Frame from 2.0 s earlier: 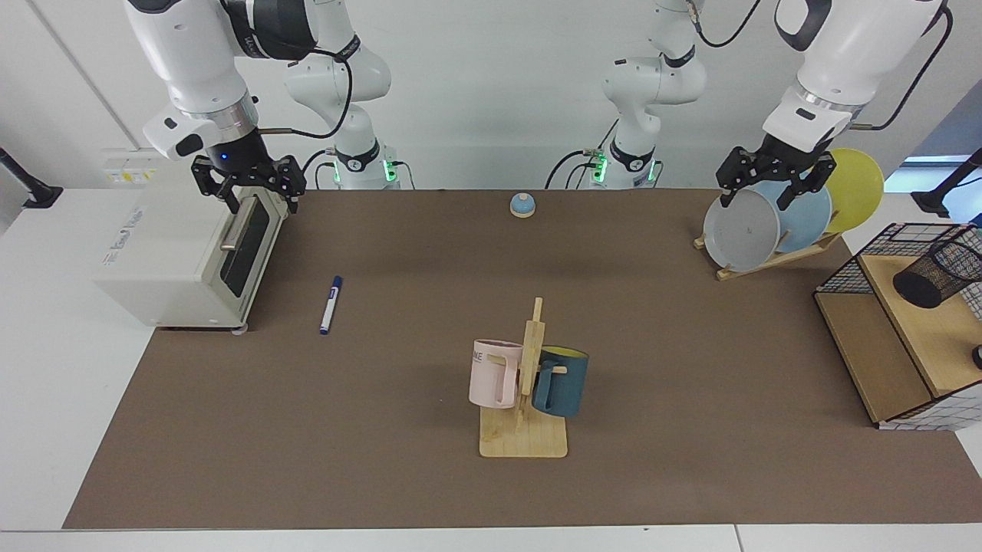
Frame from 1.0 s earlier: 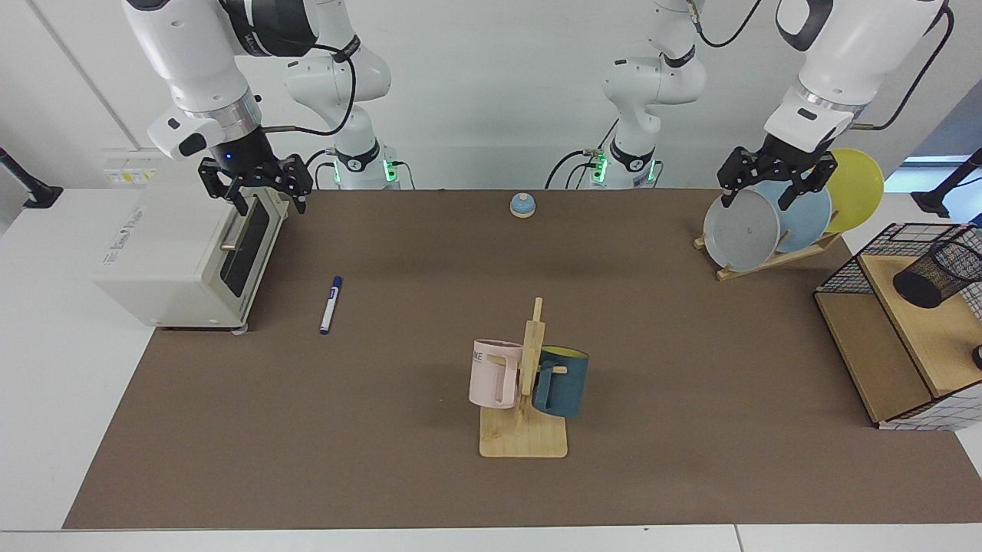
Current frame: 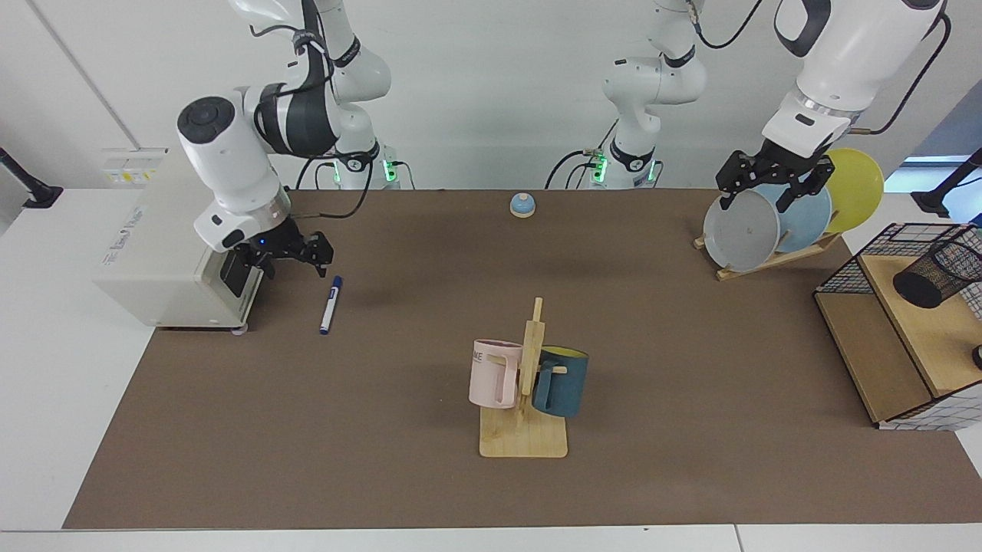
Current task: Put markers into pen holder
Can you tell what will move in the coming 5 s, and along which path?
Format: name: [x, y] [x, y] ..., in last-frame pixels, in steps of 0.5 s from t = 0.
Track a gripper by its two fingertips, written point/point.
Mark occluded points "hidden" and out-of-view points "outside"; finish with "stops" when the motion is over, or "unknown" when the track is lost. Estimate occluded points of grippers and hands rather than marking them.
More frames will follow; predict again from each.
white marker with blue cap: [330, 305] [330, 305] [330, 305] [330, 305] [329, 305] [356, 289] [437, 259] [528, 243] [574, 240] stops
left gripper: [270, 278]/[322, 276] [294, 313]/[338, 313] [296, 319]/[341, 319] [303, 321]/[337, 323] [315, 324]/[330, 327] [344, 308]/[351, 312] [417, 277]/[423, 282] [499, 259]/[503, 265] [542, 252]/[545, 260] stops
right gripper: [723, 209]/[779, 212] [715, 217]/[771, 220] [730, 212]/[786, 213] [732, 208]/[788, 214] [726, 200]/[781, 218] [705, 194]/[752, 224] [674, 190]/[709, 225] [639, 189]/[663, 223] [616, 197]/[627, 228] [616, 213]/[623, 241] [592, 224]/[594, 239]

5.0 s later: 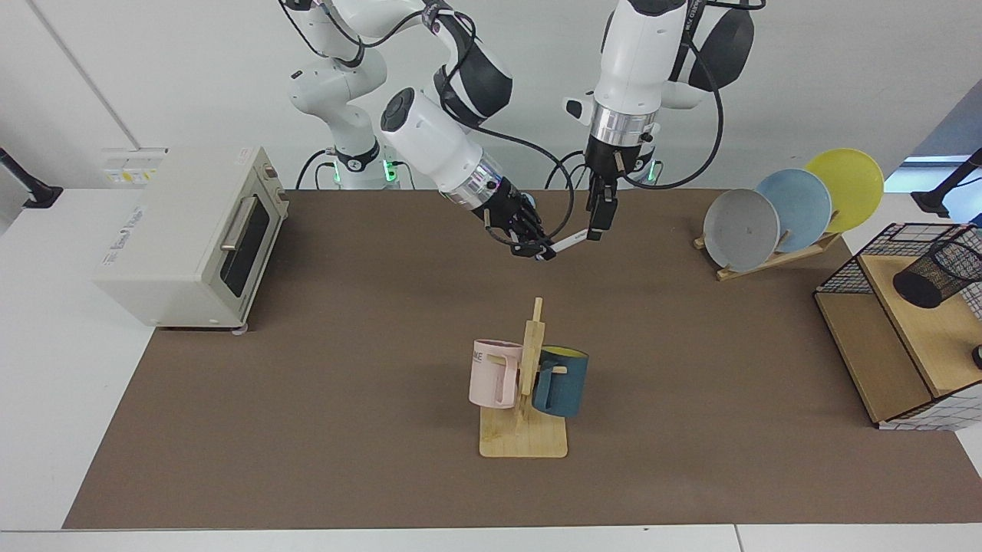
white marker with blue cap: [575, 238] [577, 236] [577, 236] [643, 244] [760, 246] [847, 235] [903, 227] [975, 230] [973, 255] [957, 265] [939, 261]
left gripper: [546, 251]/[549, 258] [549, 248]/[552, 256] [550, 248]/[551, 258] [490, 260]/[487, 273] [364, 263]/[400, 269] [276, 233]/[336, 235] [250, 215]/[311, 217] [242, 210]/[302, 210] stops
right gripper: [592, 224]/[594, 239] [595, 225]/[595, 233] [596, 225]/[596, 233] [666, 230]/[669, 238] [781, 229]/[787, 235] [865, 215]/[873, 220] [891, 209]/[899, 213] outside outside outside [967, 245]/[977, 255]

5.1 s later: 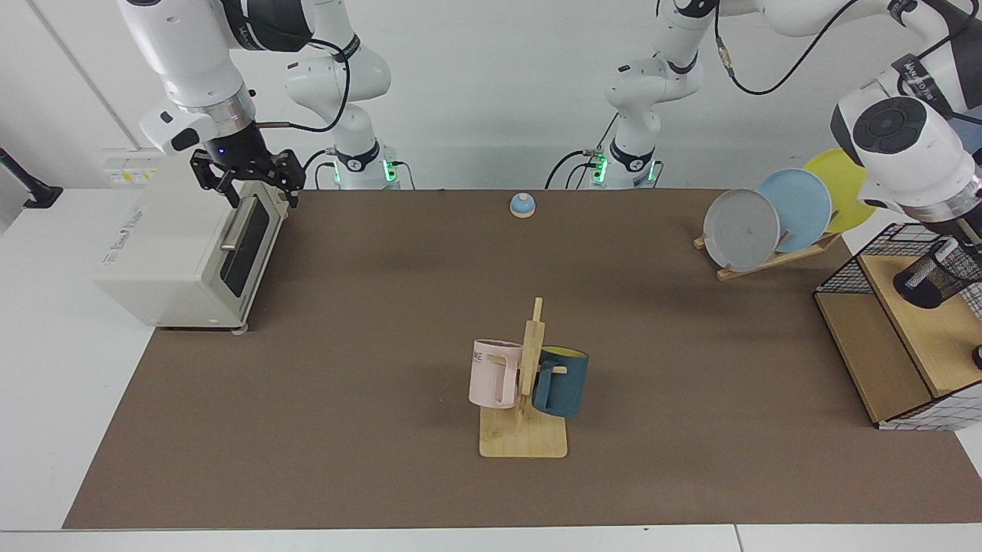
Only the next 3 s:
right gripper: [967, 245]/[977, 255] [916, 288]/[938, 299] [873, 287]/[913, 292] [765, 275]/[815, 277] [752, 246]/[806, 244] [753, 228]/[806, 225] [752, 228]/[806, 225]

